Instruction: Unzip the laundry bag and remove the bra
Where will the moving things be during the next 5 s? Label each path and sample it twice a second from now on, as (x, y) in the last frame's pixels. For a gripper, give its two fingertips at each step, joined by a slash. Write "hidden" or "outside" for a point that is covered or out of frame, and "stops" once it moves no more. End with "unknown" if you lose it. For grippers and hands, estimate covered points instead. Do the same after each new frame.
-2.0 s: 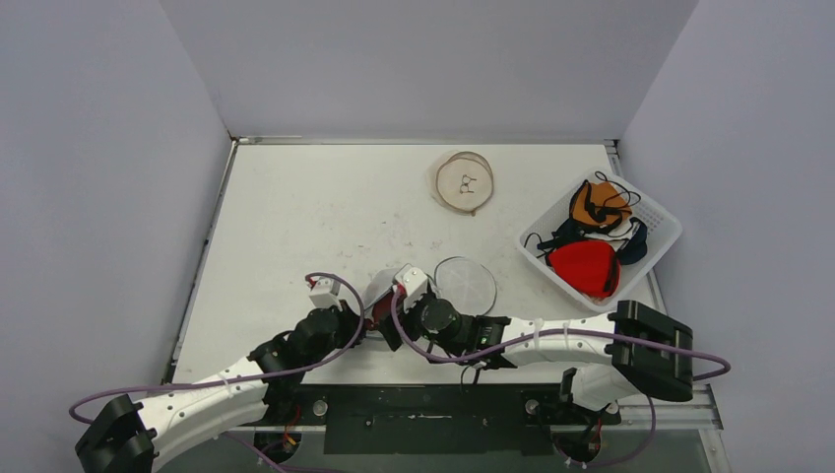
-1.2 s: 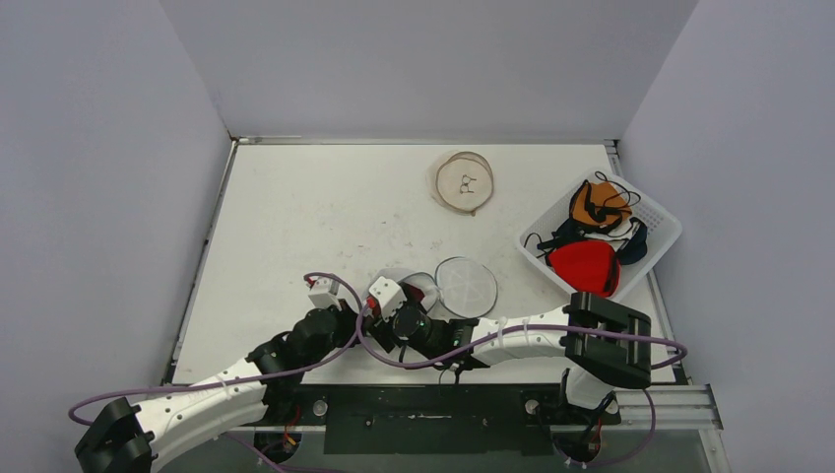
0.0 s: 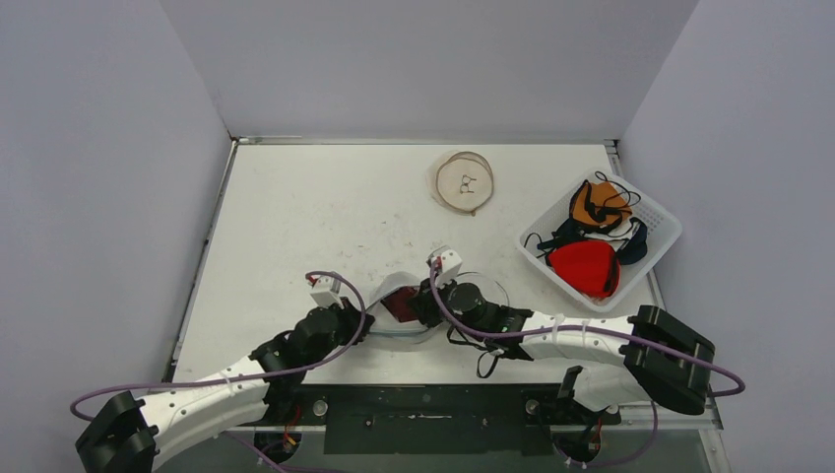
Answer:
white mesh laundry bag: (434, 306) (436, 305) (438, 303) (438, 303) (440, 302) (442, 323) (443, 318) (443, 312) (444, 309) (436, 308) (428, 308)
dark red bra: (403, 304) (402, 307) (397, 310) (402, 307) (408, 304) (410, 317) (419, 296) (428, 273) (425, 245) (512, 226) (619, 213)
robot's left gripper: (370, 316)/(372, 316) (373, 317)/(374, 317) (374, 319)/(376, 319) (375, 319)/(377, 319) (376, 318)/(378, 318) (379, 301)/(381, 301) (381, 300)/(383, 300) (384, 292)/(386, 292) (392, 285)/(393, 285) (382, 278)/(384, 278) (364, 287)/(368, 286)
robot's right gripper: (408, 300)/(412, 297) (399, 308)/(414, 299) (381, 331)/(404, 309) (388, 326)/(411, 305) (395, 311)/(398, 309) (397, 328)/(400, 324) (412, 318)/(415, 314) (428, 288)/(432, 285) (432, 255)/(436, 252) (468, 197)/(474, 196) (595, 197)/(601, 199)

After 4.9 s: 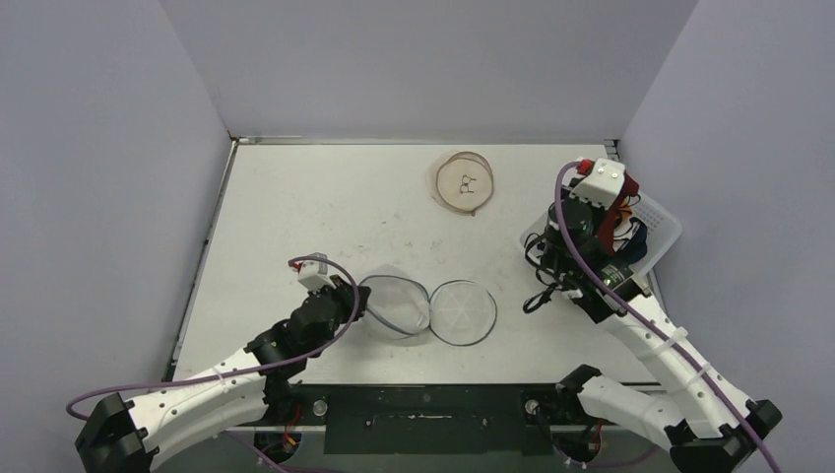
dark red bra: (617, 213) (632, 210) (627, 214) (612, 221) (596, 229) (584, 233) (574, 234) (574, 235) stops
robot's left gripper: (364, 287)/(367, 286) (359, 288)/(376, 284) (346, 298)/(378, 290) (341, 303)/(372, 294) (340, 305)/(371, 296) (335, 301)/(367, 293) (335, 299)/(369, 292) (325, 294)/(358, 287) (340, 274)/(378, 281) (347, 281)/(368, 289) (363, 287)/(366, 288)
robot's right gripper: (581, 196)/(587, 198) (613, 203)/(618, 206) (604, 210)/(609, 212) (587, 227)/(592, 229) (568, 219)/(599, 232) (585, 220)/(594, 226) (575, 238)/(585, 247) (566, 212)/(592, 232) (474, 237)/(504, 240) (481, 294)/(510, 299) (486, 309)/(507, 314)

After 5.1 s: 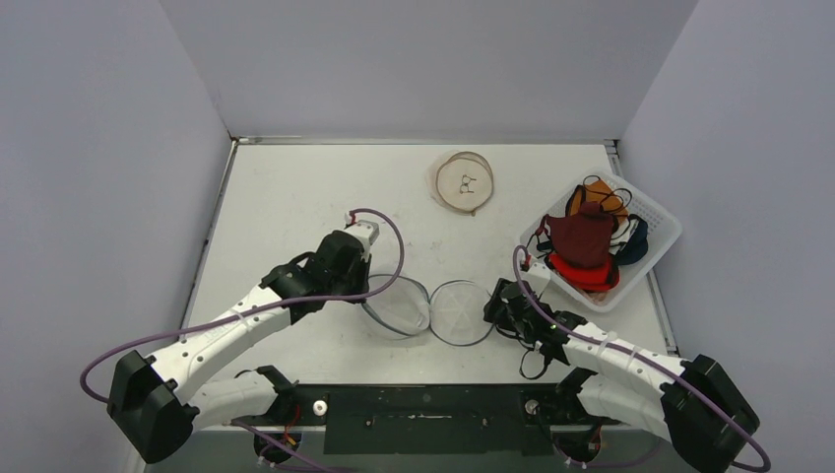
white mesh laundry bag: (428, 308) (430, 307) (441, 259) (444, 245) (448, 233) (453, 221) (447, 247) (446, 269) (450, 266) (450, 272) (447, 280)
robot's left gripper: (364, 287)/(367, 288) (367, 289)/(369, 290) (375, 277)/(377, 277) (383, 265)/(385, 265) (391, 275)/(393, 274) (384, 293)/(386, 293) (391, 285)/(393, 285) (389, 242)/(391, 242) (386, 281)/(387, 281) (377, 274)/(401, 272) (421, 270)/(453, 277)
robot's right gripper: (487, 309)/(505, 313) (497, 306)/(500, 306) (497, 216)/(501, 216) (496, 195)/(499, 194) (480, 226)/(484, 226) (489, 227)/(492, 227) (498, 226)/(502, 226) (536, 192)/(540, 192) (517, 236)/(520, 236) (501, 247)/(505, 247) (489, 245)/(492, 246)

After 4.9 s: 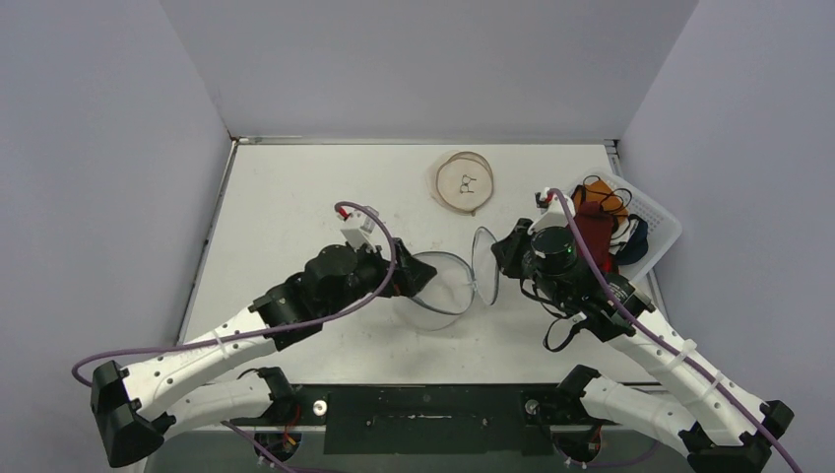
white mesh laundry bag: (449, 280) (445, 280) (449, 278) (455, 277) (468, 277) (473, 275) (476, 272) (475, 265) (470, 264) stops
robot's left gripper: (402, 266)/(434, 268) (449, 267)/(484, 281) (452, 260)/(480, 269) (462, 264)/(465, 265) (448, 268)/(450, 269) (449, 265)/(451, 265) (457, 260)/(459, 261) (458, 252)/(459, 252) (450, 252)/(451, 252) stops
robot's right gripper: (494, 247)/(498, 247) (471, 246)/(474, 246) (464, 245)/(466, 246) (454, 243)/(470, 248) (463, 240)/(497, 245) (484, 278)/(516, 278) (490, 294)/(517, 303) (483, 292)/(509, 306) (482, 276)/(500, 290) (477, 276)/(490, 287) (477, 277)/(480, 280)

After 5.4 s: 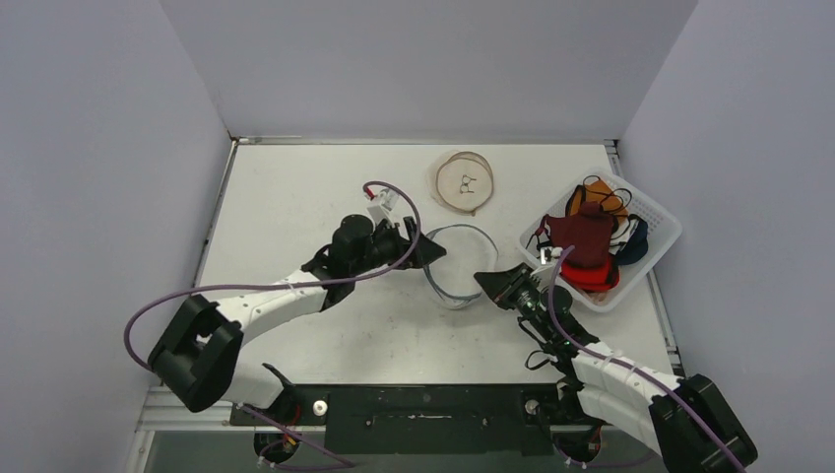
white mesh laundry bag: (461, 264) (453, 287) (448, 294) (447, 294) (453, 286) (446, 313) stops
robot's left gripper: (425, 249)/(444, 249) (397, 254)/(426, 257) (408, 270)/(431, 276) (424, 286)/(427, 287) (430, 280)/(431, 280) (423, 309)/(424, 309) (416, 314)/(418, 314) (413, 316)/(414, 315) (415, 315)/(417, 314) (412, 318)/(419, 317) (391, 306)/(406, 304)
robot's right gripper: (477, 274)/(479, 275) (474, 295)/(476, 295) (471, 298)/(472, 299) (469, 290)/(471, 290) (474, 280)/(476, 280) (467, 305)/(470, 306) (462, 316)/(465, 316) (467, 309)/(485, 310) (459, 313)/(463, 313) (462, 325)/(466, 325) (461, 323)/(466, 323)

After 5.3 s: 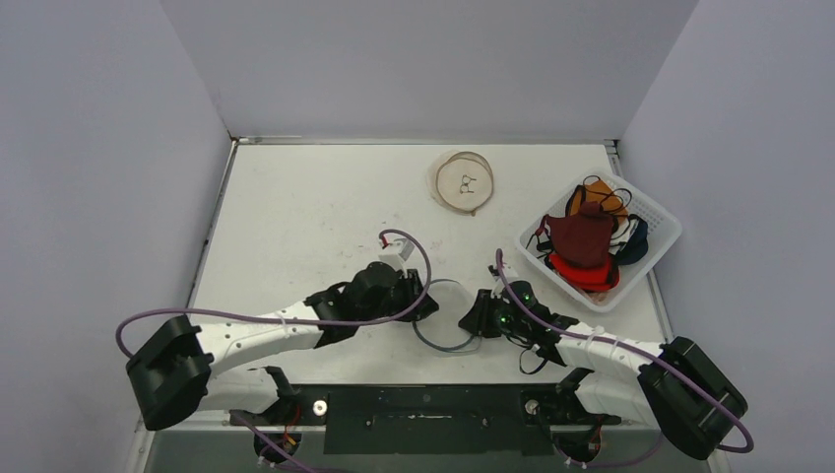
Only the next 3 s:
robot's left gripper: (429, 303)/(436, 304) (421, 304)/(425, 304) (425, 303)/(428, 303) (414, 302)/(430, 302) (362, 277)/(395, 277) (306, 290)/(341, 272) (284, 268)/(323, 252)
robot's right gripper: (461, 323)/(466, 323) (459, 322)/(465, 321) (458, 315)/(469, 314) (459, 307)/(480, 302) (491, 267)/(521, 260) (517, 262)/(539, 275) (518, 226)/(550, 240)

